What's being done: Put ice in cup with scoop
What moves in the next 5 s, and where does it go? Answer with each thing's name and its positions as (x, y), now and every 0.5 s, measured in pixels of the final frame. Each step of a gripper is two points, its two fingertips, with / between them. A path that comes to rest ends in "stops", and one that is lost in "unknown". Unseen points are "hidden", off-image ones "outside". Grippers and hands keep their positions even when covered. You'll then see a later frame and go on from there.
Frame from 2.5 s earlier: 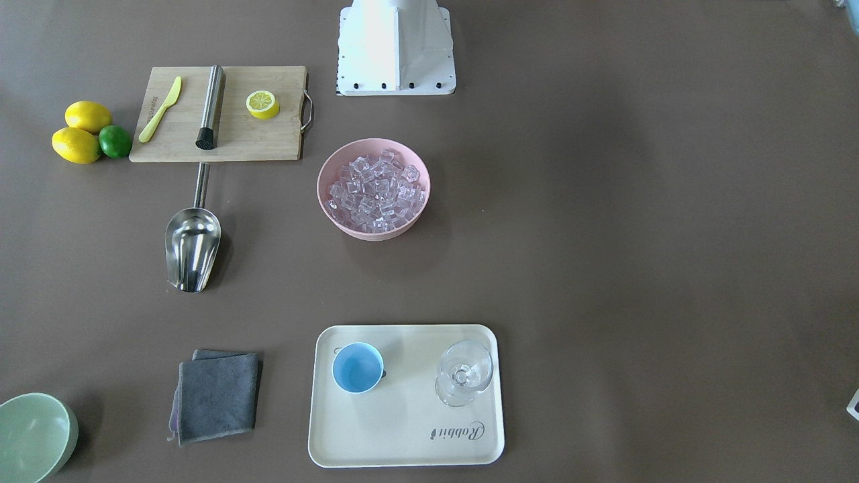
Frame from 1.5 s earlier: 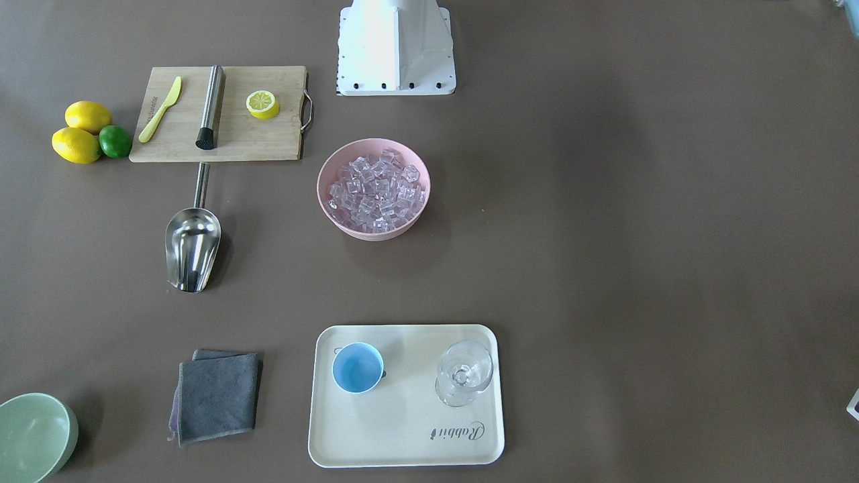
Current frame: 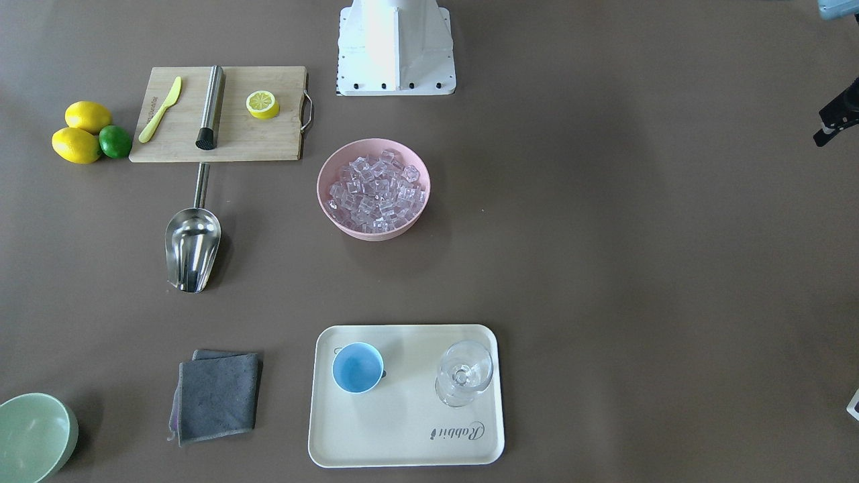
robot's left gripper: outside/(812, 140) (797, 161)/(746, 147) (675, 173)/(633, 142) (618, 188)/(583, 151) (582, 206)/(550, 166) (552, 226)/(529, 183) (501, 219)/(490, 180) (472, 211)/(464, 172) (462, 214)/(457, 175) (458, 216)/(455, 178) (455, 222)/(451, 184)
robot's right gripper: outside (23, 174)/outside (147, 175)/(95, 176) (208, 182)/(161, 183) (220, 182)/(174, 183) (224, 183)/(178, 183) (228, 183)/(183, 184) (228, 182)/(184, 183) (229, 173)/(186, 174) (224, 175)/(181, 177) (230, 184)/(187, 186)

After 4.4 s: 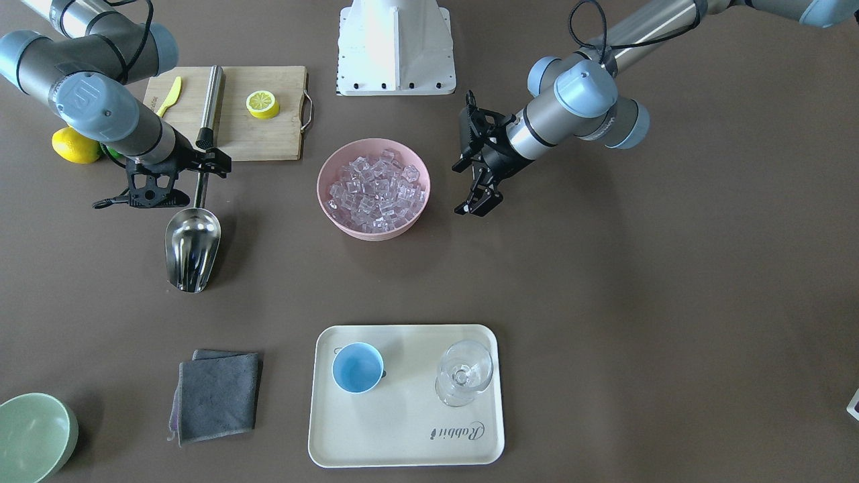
metal scoop: (195, 240) (195, 240) (195, 240) (195, 240) (195, 240) (195, 240) (195, 240) (194, 239) (193, 236) (192, 233) (152, 235)
robot's right gripper: (224, 174)/(180, 176) (229, 183)/(186, 185) (225, 186)/(184, 187) (221, 187)/(184, 188) (218, 187)/(189, 187) (214, 190)/(185, 188) (215, 191)/(186, 189) (217, 185)/(188, 183) (209, 182)/(194, 181) (208, 175)/(197, 174) (161, 174)/(148, 177)

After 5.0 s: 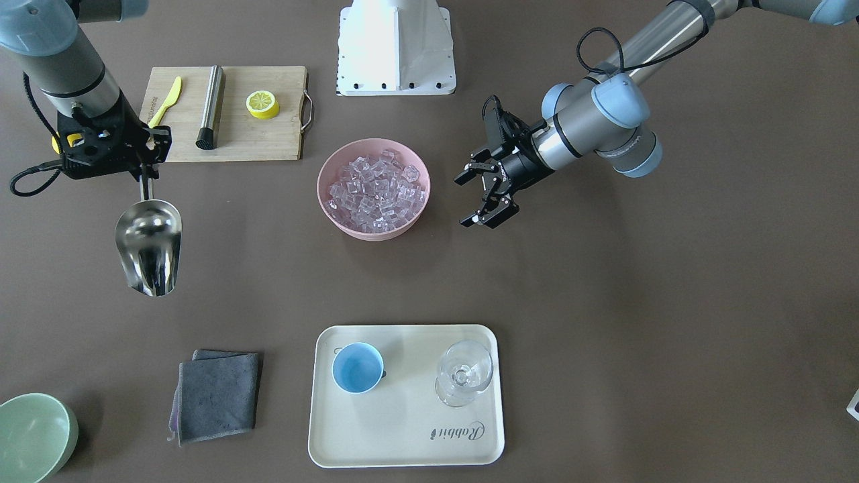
metal scoop: (149, 235) (135, 225) (127, 212) (127, 195) (129, 178) (189, 157) (250, 136) (282, 130) (296, 133) (311, 135) (314, 135)
robot's left gripper: (464, 227)/(457, 188) (456, 219)/(451, 181) stops
robot's right gripper: (153, 176)/(139, 179) (92, 174)/(77, 179) (86, 153)/(74, 162) (59, 125)/(47, 134) (59, 119)/(46, 128) (125, 99)/(116, 109) (189, 74)/(180, 85) (225, 72)/(216, 82) (248, 73)/(239, 82) (264, 71)/(255, 79) (270, 70)/(261, 78)

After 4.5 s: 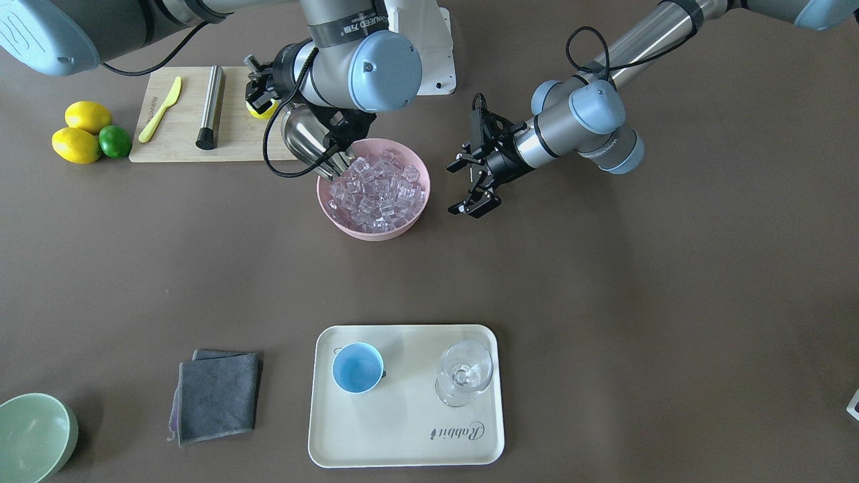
metal scoop: (311, 136) (314, 135) (317, 135) (320, 135) (324, 144) (329, 153) (334, 162) (332, 163) (330, 164) (334, 168) (337, 173)
robot's right gripper: (264, 71)/(255, 79) (270, 70)/(261, 78) (274, 70)/(265, 78) (276, 71)/(267, 78) (278, 80)/(270, 87) (283, 93)/(274, 100) (289, 107)/(281, 115) (290, 119)/(282, 127) (274, 118)/(267, 126) (272, 127)/(265, 135) (277, 136)/(271, 144)

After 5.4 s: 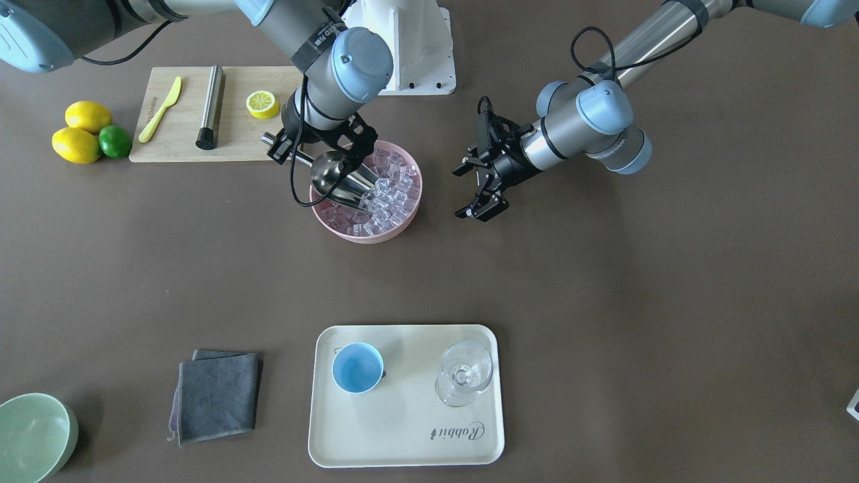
metal scoop: (340, 177) (341, 173) (343, 169) (345, 164) (343, 145) (341, 127) (332, 154) (322, 183) (327, 225) (336, 264) (336, 280)
robot's left gripper: (459, 219)/(454, 180) (459, 219)/(454, 180) (459, 220)/(454, 181) (456, 220)/(451, 181) (456, 222)/(451, 182) (463, 224)/(457, 184) (488, 226)/(479, 187) (513, 217)/(501, 178) (539, 215)/(523, 175) (607, 208)/(579, 170) (702, 207)/(660, 174)
robot's right gripper: (281, 144)/(275, 152) (277, 146)/(271, 155) (278, 141)/(272, 150) (277, 138)/(272, 146) (272, 127)/(267, 136) (272, 110)/(267, 119) (269, 113)/(262, 122) (270, 135)/(260, 143) (283, 171)/(272, 179) (310, 203)/(298, 209) (303, 200)/(290, 206)

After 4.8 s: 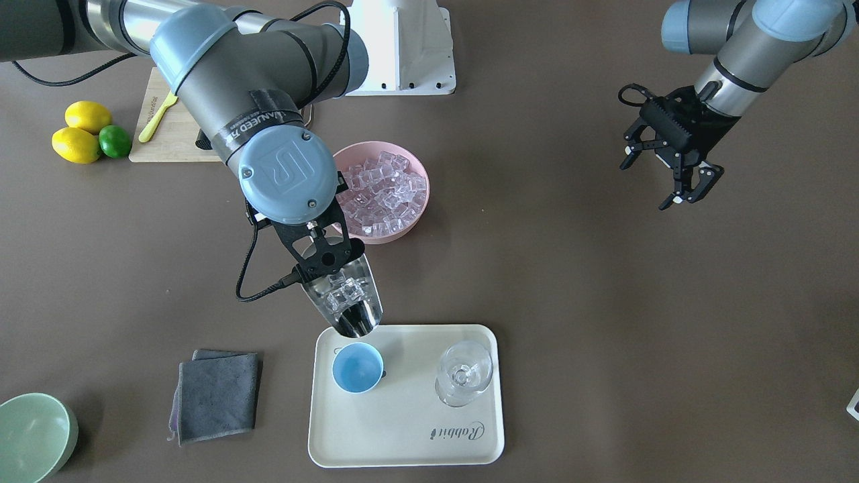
metal scoop: (337, 278) (335, 282) (332, 287) (331, 290) (338, 280) (340, 278) (341, 279) (338, 277) (301, 255) (264, 233) (225, 215)
robot's left gripper: (657, 207)/(621, 171) (756, 206)/(706, 179) (811, 199)/(752, 180) (834, 175)/(776, 167) (834, 168)/(785, 171) outside/(820, 172) outside/(837, 170) outside/(838, 171) outside/(838, 172) outside/(840, 171) outside/(846, 170)
robot's right gripper: (307, 203)/(295, 209) (305, 202)/(291, 207) (302, 211)/(288, 215) (310, 201)/(295, 204) (319, 188)/(305, 191) (321, 184)/(307, 187) (322, 183)/(308, 187) (316, 185)/(302, 189) (307, 180)/(294, 186) (272, 160)/(259, 167) (197, 140)/(184, 146)

